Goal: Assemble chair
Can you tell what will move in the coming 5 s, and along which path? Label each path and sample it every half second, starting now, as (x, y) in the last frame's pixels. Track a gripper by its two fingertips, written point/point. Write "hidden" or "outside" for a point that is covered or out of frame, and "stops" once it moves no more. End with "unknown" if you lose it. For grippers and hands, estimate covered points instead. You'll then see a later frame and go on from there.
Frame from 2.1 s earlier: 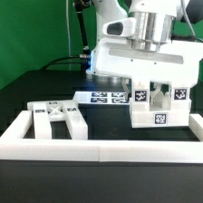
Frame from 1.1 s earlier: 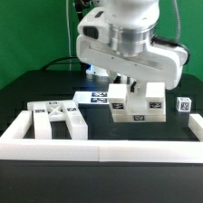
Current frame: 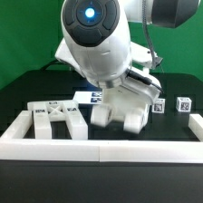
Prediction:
gripper: (107, 82)/(119, 88) (98, 81)/(125, 93) (86, 86)/(115, 97) (73, 80)/(102, 91) (69, 86)/(101, 93) (67, 90)/(101, 95) (45, 99)/(79, 98) (43, 100)/(77, 98) (41, 104)/(73, 103) (41, 105)/(73, 103) (54, 107)/(85, 105)

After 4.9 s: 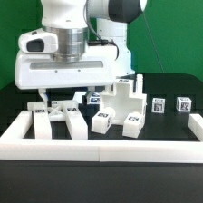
white chair seat with legs: (121, 108) (130, 107) stops
gripper: (51, 106)/(81, 104) (66, 109)/(95, 107) (59, 114)/(89, 112) (57, 114)/(87, 112) (53, 115)/(84, 112) (50, 114)/(81, 113) (53, 113)/(84, 113) (62, 115)/(92, 113) (57, 120)/(88, 118) (59, 126)/(90, 123) (59, 127)/(90, 124)

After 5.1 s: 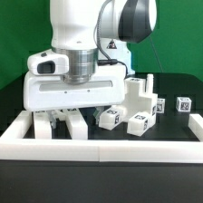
white chair backrest: (57, 118) (57, 118) (56, 119) (56, 116) (56, 111) (57, 103) (58, 95) (59, 82) (62, 74) (71, 71) (84, 66)
gripper: (59, 128)/(90, 125) (58, 129)/(89, 126) (67, 128)/(81, 126) (67, 128)/(81, 127) (65, 120)/(79, 119) (65, 106)/(79, 105) (64, 106)/(78, 105) (61, 89)/(75, 89) (68, 79)/(81, 79) (72, 74)/(86, 74) (91, 66)/(105, 65)

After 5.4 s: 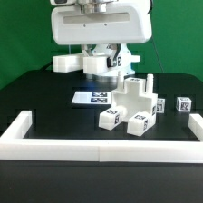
white chair backrest: (95, 62) (111, 62) (127, 61) (130, 63) (134, 65) (134, 66) (134, 66) (135, 65) (136, 66) (137, 66) (140, 67)
gripper: (94, 66)/(107, 66) (116, 65)/(129, 65) (126, 64)/(139, 64) (131, 67)/(144, 67) (137, 67)/(151, 68) (135, 71)/(149, 71) (136, 70)/(149, 70) (136, 68)/(150, 69) (138, 70)/(151, 71) (140, 70)/(153, 71) (142, 71)/(156, 71)

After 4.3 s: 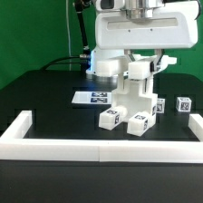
white chair backrest: (136, 66) (139, 67) (139, 67) (139, 66) (139, 66) (141, 66) stops
gripper: (138, 70)/(152, 71) (140, 70)/(154, 70) (142, 71)/(156, 72) (141, 71)/(155, 71) (142, 69)/(155, 69) (142, 70)/(155, 71) (142, 70)/(155, 71) (142, 71)/(155, 71) (142, 70)/(156, 70) stops

